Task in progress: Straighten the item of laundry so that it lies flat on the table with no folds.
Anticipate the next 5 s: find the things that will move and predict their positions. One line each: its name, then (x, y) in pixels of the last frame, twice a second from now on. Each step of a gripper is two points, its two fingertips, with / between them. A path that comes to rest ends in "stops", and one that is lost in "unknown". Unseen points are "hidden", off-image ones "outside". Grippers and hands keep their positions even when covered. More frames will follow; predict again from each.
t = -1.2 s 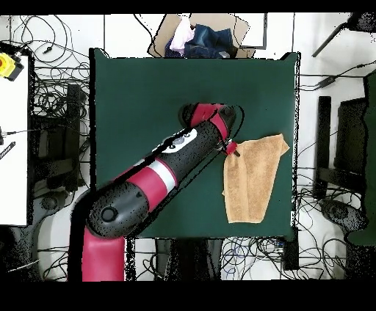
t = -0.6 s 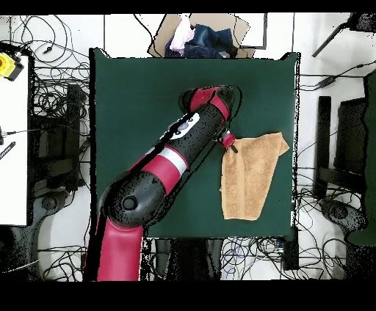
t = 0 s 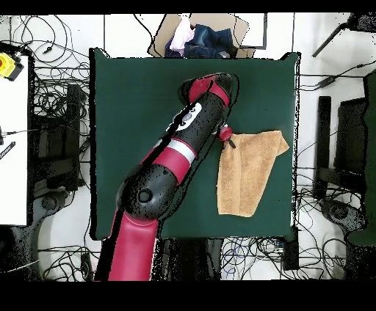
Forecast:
tan towel: (247, 171) (245, 167) (243, 164) (234, 154) (225, 147) (221, 143) (218, 142) stops
gripper: (232, 146)/(232, 146) (230, 140)/(230, 140) (226, 138)/(226, 138) (215, 129)/(215, 129) (203, 121)/(203, 121) (198, 117)/(198, 117) (197, 116)/(197, 116) (196, 116)/(196, 116) (194, 114)/(198, 118) (193, 114)/(197, 119) (197, 105)/(202, 112)

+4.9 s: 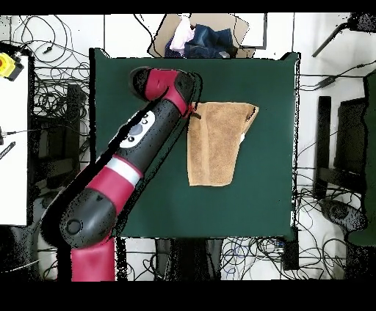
gripper: (194, 107)/(199, 114) (228, 104)/(235, 113) (274, 130)/(283, 140) (263, 152)/(274, 160) (278, 190)/(289, 196) (291, 224)/(302, 230) (281, 228)/(292, 233) (261, 228)/(272, 233) (250, 238)/(261, 244) (245, 238)/(256, 243) (240, 235)/(252, 240)

